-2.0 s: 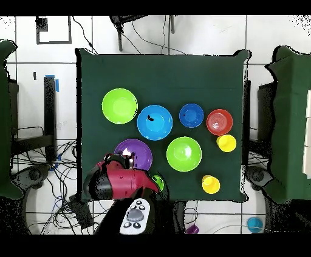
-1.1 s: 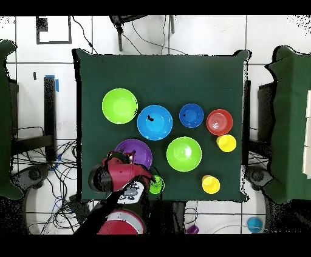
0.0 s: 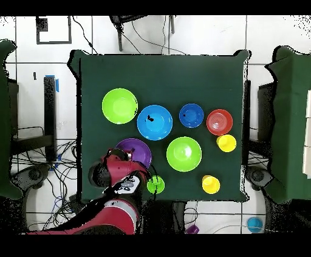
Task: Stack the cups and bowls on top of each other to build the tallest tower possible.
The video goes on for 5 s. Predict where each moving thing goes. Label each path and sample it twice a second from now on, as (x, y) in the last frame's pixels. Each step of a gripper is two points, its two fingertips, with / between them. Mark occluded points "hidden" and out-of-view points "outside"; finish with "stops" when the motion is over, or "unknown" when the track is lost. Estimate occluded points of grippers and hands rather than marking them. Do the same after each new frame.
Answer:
purple bowl: (133, 156) (128, 154) (127, 153) (127, 153) (127, 153) (127, 153) (127, 153) (127, 153) (127, 153) (128, 152) (131, 149)
gripper: (123, 148)/(131, 149) (117, 148)/(125, 149) (115, 146)/(123, 148) (113, 144)/(122, 146) (112, 141)/(121, 144) (109, 140)/(118, 143) (108, 140)/(117, 142) (111, 141)/(119, 143) (112, 140)/(120, 142) (113, 139)/(120, 141) (117, 138)/(120, 139)

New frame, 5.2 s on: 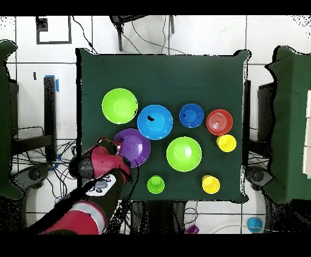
purple bowl: (132, 147) (132, 146) (131, 144) (131, 141) (130, 140) (131, 140) (131, 140) (138, 137) (146, 136) (146, 135) (147, 133)
light blue bowl: (155, 122) (156, 121) (156, 119) (157, 118) (157, 117) (157, 117) (157, 117) (165, 113) (169, 109) stops
gripper: (118, 138)/(120, 138) (118, 137)/(120, 138) (117, 135)/(118, 135) (116, 133)/(117, 133) (116, 132)/(116, 132) (115, 132)/(115, 132) (116, 132)/(116, 132) (124, 128)/(124, 128) (132, 127)/(132, 127) stops

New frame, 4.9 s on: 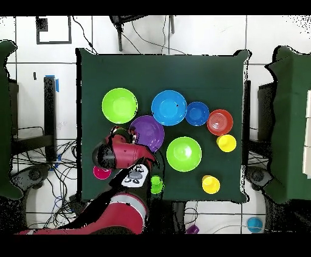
purple bowl: (147, 133) (148, 131) (149, 130) (149, 129) (149, 127) (149, 127) (150, 126) (151, 125) (152, 124) (153, 122) (154, 120)
light blue bowl: (169, 108) (170, 105) (170, 104) (171, 102) (171, 101) (172, 101) (172, 100) (173, 99) (173, 98) (174, 97) (176, 95)
gripper: (131, 127)/(131, 127) (134, 125)/(134, 125) (134, 125)/(134, 125) (134, 124)/(134, 124) (134, 122)/(134, 122) (134, 122)/(134, 122) (134, 122)/(134, 122) (135, 121)/(135, 121) (136, 120)/(136, 120) (136, 119)/(136, 119) (137, 116)/(137, 116)

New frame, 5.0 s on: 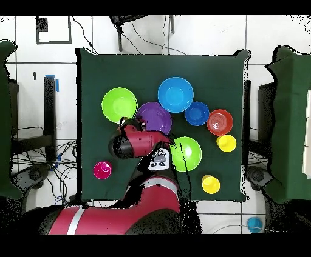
purple bowl: (154, 120) (155, 117) (156, 114) (156, 112) (158, 108) (158, 103) (158, 102) (158, 100) (158, 98) (158, 95) (157, 94)
light blue bowl: (176, 95) (178, 92) (179, 90) (180, 88) (182, 84) (184, 81) (185, 80) (186, 79) (186, 77) stops
gripper: (138, 116)/(138, 116) (140, 113)/(140, 113) (140, 111)/(140, 111) (140, 109)/(140, 109) (141, 104)/(141, 104) (142, 101)/(142, 101) (142, 100)/(142, 100) (142, 98)/(142, 98) (141, 96)/(141, 96) stops

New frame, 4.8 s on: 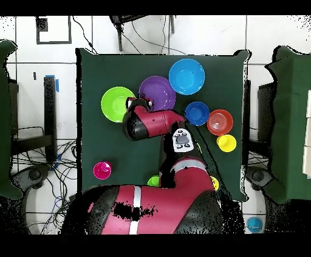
purple bowl: (157, 94) (157, 93) (157, 92) (157, 92) (157, 92) (155, 91) (153, 92) (150, 94) (147, 97) (146, 102) (147, 104)
lime green bowl: (119, 104) (119, 104) (119, 104) (119, 104) (119, 104) (119, 104) (117, 105) (115, 107) (111, 109) stops
gripper: (140, 94)/(140, 94) (140, 93)/(140, 93) (140, 92)/(140, 92) (140, 92)/(140, 92) (140, 92)/(140, 92) (138, 93)/(138, 93) (137, 94)/(137, 94) (135, 94)/(135, 94) (130, 99)/(130, 99) (130, 103)/(130, 103) (130, 105)/(130, 105)

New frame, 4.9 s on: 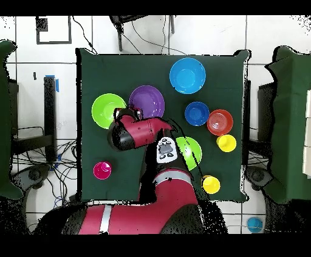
purple bowl: (146, 104) (149, 106) (154, 106) (168, 103) (183, 96) (192, 86) (194, 75) (196, 67) (194, 66) (192, 71) (190, 75)
gripper: (130, 105)/(130, 105) (132, 106)/(132, 106) (136, 104)/(136, 104) (149, 100)/(149, 100) (169, 91)/(169, 91) (175, 82)/(175, 82) (175, 71)/(175, 71) (177, 61)/(177, 61) (177, 61)/(177, 61) (174, 68)/(174, 68) (173, 73)/(173, 73)

